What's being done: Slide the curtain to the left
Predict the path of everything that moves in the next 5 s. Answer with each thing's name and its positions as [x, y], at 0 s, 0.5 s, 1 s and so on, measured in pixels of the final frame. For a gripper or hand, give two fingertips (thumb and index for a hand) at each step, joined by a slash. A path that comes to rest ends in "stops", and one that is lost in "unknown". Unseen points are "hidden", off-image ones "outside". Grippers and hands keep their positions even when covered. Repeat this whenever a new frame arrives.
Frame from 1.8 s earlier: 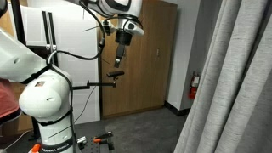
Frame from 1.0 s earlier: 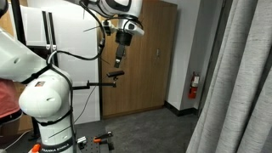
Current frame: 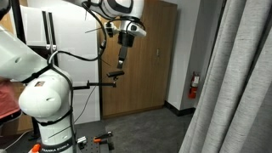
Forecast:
human hand on the right: outside outside [7, 74]/[11, 75] outside outside outside [17, 66]/[22, 70] [17, 68]/[22, 72] [18, 69]/[22, 74] [17, 72]/[22, 77] [17, 76]/[20, 80]
gripper: [120, 69]/[119, 68] [132, 70]/[130, 69] [143, 66]/[140, 64] [150, 64]/[148, 61] [150, 64]/[148, 61] [158, 64]/[156, 61] [176, 64]/[175, 61] [191, 64]/[191, 60] [195, 64]/[196, 61] [195, 64]/[196, 61] [199, 64]/[200, 60]

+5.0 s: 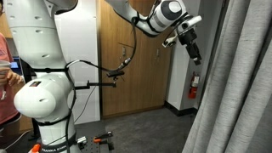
grey curtain: [241, 83] [241, 83] [241, 83] [237, 82] [233, 81] [228, 81] [220, 80] [215, 79] [214, 79] [210, 78] [207, 78]
human hand on the left: [3, 65]/[10, 69] [0, 64]/[3, 66] outside outside outside [6, 46]/[12, 50] outside outside outside outside outside
human hand on the right: [17, 76]/[20, 80] [18, 74]/[23, 78] [19, 74]/[23, 78] [19, 73]/[23, 76] [19, 71]/[23, 75] [19, 71]/[23, 74] [19, 69]/[23, 73] outside outside outside outside
gripper: [199, 64]/[200, 60] [211, 62]/[215, 56] [224, 57]/[230, 49] [230, 51]/[235, 46] [216, 51]/[217, 50] [197, 49]/[197, 48] [180, 44]/[180, 44] [171, 43]/[171, 43] [164, 44]/[164, 43] [156, 43]/[156, 43] [147, 40]/[147, 40]

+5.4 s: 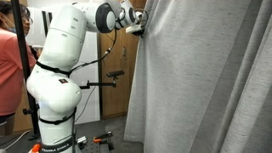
gripper: [142, 38]/[142, 38] [136, 44]/[136, 44] [136, 44]/[135, 44] [135, 44]/[135, 44] [137, 44]/[137, 44] [139, 45]/[139, 45] stops

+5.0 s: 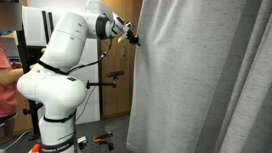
grey curtain: [203, 77] [205, 78] [209, 78] [214, 78] [216, 79] [218, 79] [217, 79] [216, 79] [216, 79] [216, 79] [212, 79]
human hand on the left: outside [43, 47]/[47, 49] [31, 46]/[37, 49] [15, 44]/[24, 48] [9, 45]/[19, 48] [8, 46]/[19, 48] [6, 47]/[18, 50] outside outside outside outside
human hand on the right: [17, 62]/[22, 65] [16, 62]/[21, 64] [16, 62]/[21, 65] [16, 63]/[21, 66] [16, 63]/[20, 66] [15, 62]/[20, 65] [15, 62]/[20, 65] [14, 62]/[19, 65] [10, 62]/[16, 65] [7, 62]/[12, 65] outside
gripper: [140, 45]/[140, 45] [141, 45]/[141, 45] [161, 49]/[161, 49] [166, 49]/[165, 49] [173, 48]/[173, 48] [175, 49]/[173, 49] [174, 53]/[168, 53] [175, 54]/[167, 55] [177, 53]/[169, 54] [176, 52]/[169, 53] [161, 52]/[152, 53]

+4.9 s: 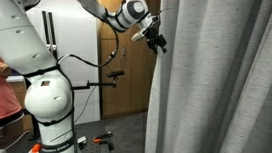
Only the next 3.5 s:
gripper: [165, 52]/[157, 54] [156, 50]/[147, 51] [159, 48]/[151, 50] [155, 47]/[149, 49] [155, 47]/[150, 50] [151, 40]/[147, 45] [149, 38]/[146, 43] [149, 38]/[146, 43]

